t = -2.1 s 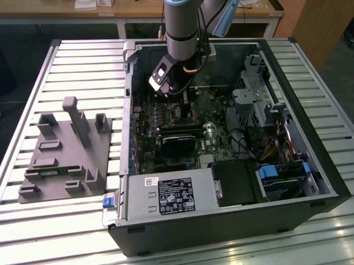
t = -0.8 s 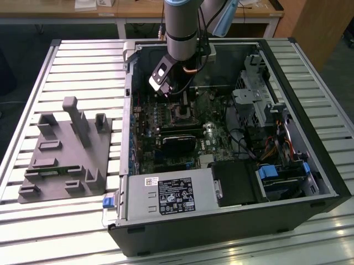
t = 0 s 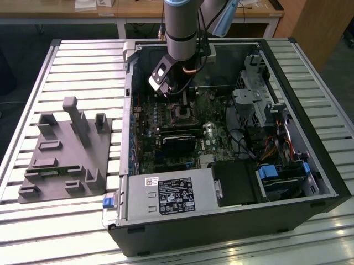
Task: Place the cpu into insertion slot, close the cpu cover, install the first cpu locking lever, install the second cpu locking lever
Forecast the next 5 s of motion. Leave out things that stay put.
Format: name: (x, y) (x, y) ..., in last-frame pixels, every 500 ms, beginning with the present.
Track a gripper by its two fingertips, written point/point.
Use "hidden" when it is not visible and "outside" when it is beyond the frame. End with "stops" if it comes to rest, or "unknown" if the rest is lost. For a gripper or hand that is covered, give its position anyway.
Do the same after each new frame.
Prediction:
black robot gripper: (183, 111)/(183, 114) (183, 111)/(183, 114) (183, 111)/(183, 114) (183, 108)/(183, 111) (183, 105)/(184, 108) (184, 102)/(184, 105) (184, 100)/(184, 103) (184, 100)/(184, 103) (184, 99)/(184, 101) (184, 96)/(185, 99) (184, 94)/(185, 97)

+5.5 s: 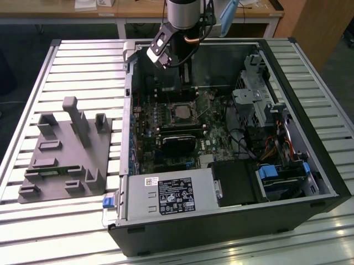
black robot gripper: (185, 92)/(185, 94) (186, 91)/(186, 94) (187, 91)/(187, 94) (188, 91)/(189, 94) (191, 91)/(192, 94) (195, 91)/(196, 93) (200, 91)/(201, 93) (204, 90)/(205, 93) (209, 90)/(209, 93) (212, 90)/(213, 93) (214, 91)/(215, 94)

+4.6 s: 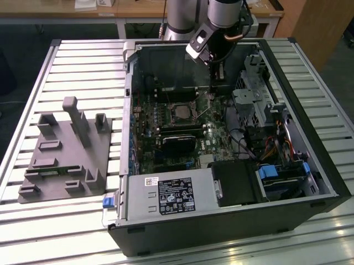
black robot gripper: (213, 90)/(213, 93) (215, 91)/(215, 94) (216, 93)/(217, 96) (216, 95)/(217, 98) (216, 97)/(216, 100) (215, 98)/(216, 101) (215, 99)/(215, 101) (214, 99)/(215, 102) stops

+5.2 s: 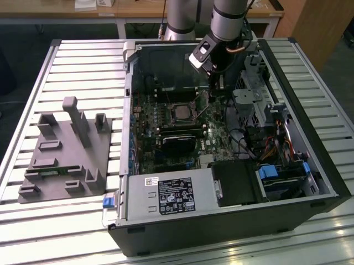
metal CPU cover: (201, 104) (201, 103) (200, 103) (200, 103) (198, 102) (196, 102) (194, 102) (192, 102) (188, 106) (184, 110) (183, 112)
black robot gripper: (211, 100)/(212, 103) (211, 99)/(211, 102) (210, 98)/(210, 100) (209, 97)/(210, 99) (207, 96)/(207, 98) (204, 95)/(205, 98) (202, 95)/(202, 98) (200, 94)/(200, 97) (199, 94)/(200, 97) stops

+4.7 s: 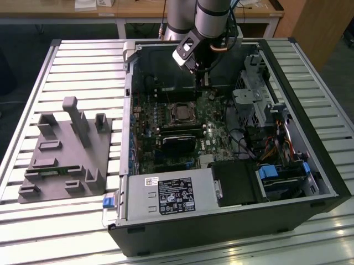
black robot gripper: (198, 94)/(199, 97) (196, 95)/(196, 98) (194, 97)/(194, 99) (191, 98)/(192, 101) (189, 100)/(190, 102) (187, 101)/(187, 104) (184, 103)/(185, 106) stops

